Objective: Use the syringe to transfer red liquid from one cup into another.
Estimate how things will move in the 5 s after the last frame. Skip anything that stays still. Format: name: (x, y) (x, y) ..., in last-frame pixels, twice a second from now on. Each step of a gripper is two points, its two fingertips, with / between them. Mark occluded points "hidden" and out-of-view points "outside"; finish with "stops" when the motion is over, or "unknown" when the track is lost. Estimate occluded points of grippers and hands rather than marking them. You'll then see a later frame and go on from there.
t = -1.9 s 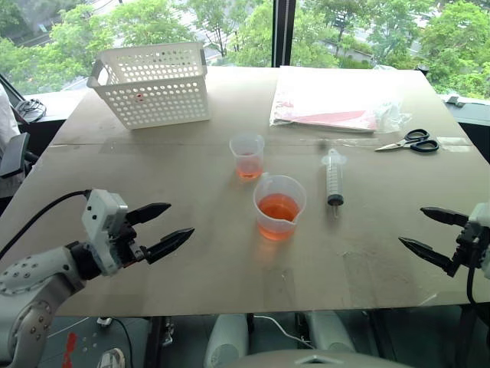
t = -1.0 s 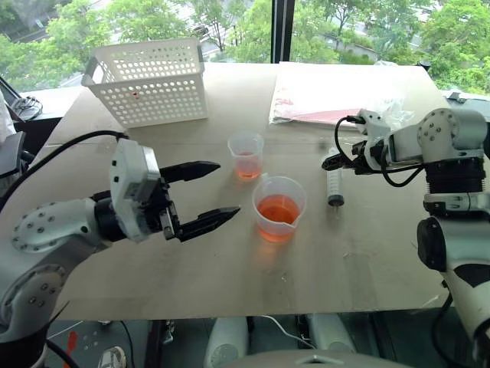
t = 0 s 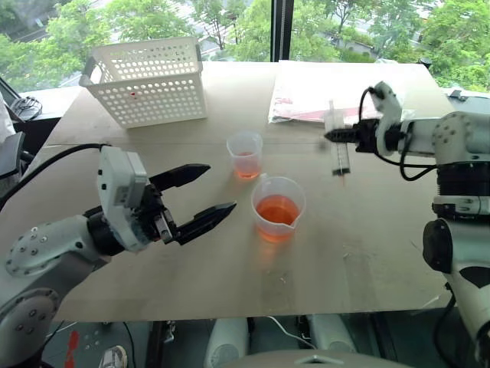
clear plastic syringe: (338, 144) (299, 142) (279, 174) (276, 181) (276, 180) (278, 180) (274, 181) (277, 177) (279, 175) (280, 172) (280, 171)
left gripper: (211, 166)/(237, 203) (201, 125)/(228, 150) (222, 95)/(249, 126) (247, 104)/(264, 143) (247, 121)/(260, 161) (254, 121)/(267, 162) (261, 114)/(272, 157) (281, 132)/(284, 145) (286, 134)/(288, 139) (287, 126)/(289, 133) (288, 123)/(290, 129)
right gripper: (329, 133)/(324, 136) (305, 130)/(284, 142) (285, 166)/(267, 181) (280, 174)/(263, 190) (280, 173)/(263, 187) (282, 173)/(265, 187) (279, 174)/(261, 190) (281, 170)/(264, 185) stops

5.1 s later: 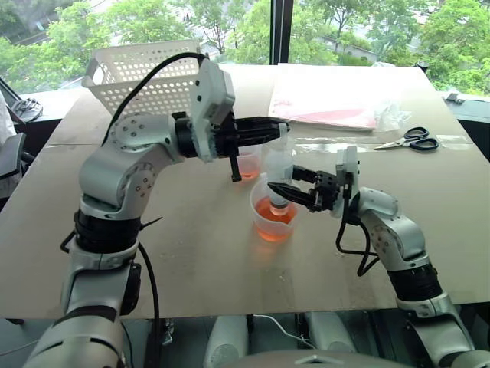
clear plastic syringe: (280, 171) (269, 175) (272, 159) (272, 148) (273, 143) (245, 82) (237, 84) (226, 100) (227, 100) stops
left gripper: (288, 122)/(290, 129) (229, 135)/(242, 157) (234, 149)/(248, 170) (256, 138)/(270, 162) (263, 129)/(279, 155) (184, 77)/(200, 85) (162, 51)/(183, 68) (190, 27)/(207, 54) (196, 31)/(212, 57) (206, 34)/(221, 61) (218, 49)/(224, 59)
right gripper: (284, 169)/(267, 184) (274, 175)/(258, 191) (276, 160)/(260, 175) (278, 149)/(260, 166) (279, 144)/(260, 160) (252, 78)/(228, 93) (243, 79)/(224, 90) (230, 93)/(213, 109) (231, 94)/(214, 110) (232, 98)/(214, 114) (233, 99)/(215, 114)

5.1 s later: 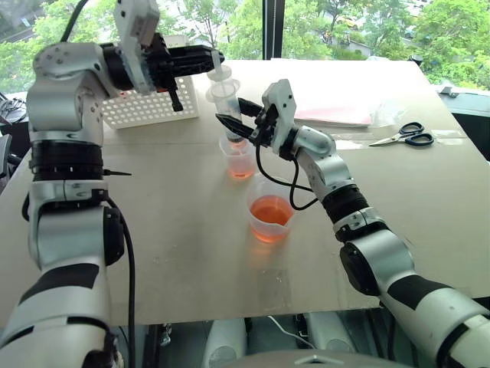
clear plastic syringe: (227, 103) (228, 111) (228, 119) (228, 123) (234, 89) (228, 76) (202, 80) (171, 121) (169, 195) (180, 201) (177, 197)
left gripper: (220, 52)/(224, 58) (222, 65)/(225, 71) (222, 79)/(225, 84) (220, 87)/(224, 92) (188, 61)/(213, 81) (195, 67)/(223, 84) (190, 53)/(216, 63) (164, 95)/(181, 98) (180, 167)/(185, 172) (178, 168)/(194, 173) (148, 158)/(178, 163)
right gripper: (233, 99)/(215, 114) (232, 105)/(215, 120) (230, 110)/(214, 126) (231, 114)/(217, 130) (239, 77)/(220, 93) (235, 63)/(214, 79) (233, 68)/(214, 98) (271, 104)/(264, 155) (313, 162)/(318, 221) (335, 168)/(330, 219) (362, 171)/(351, 213)

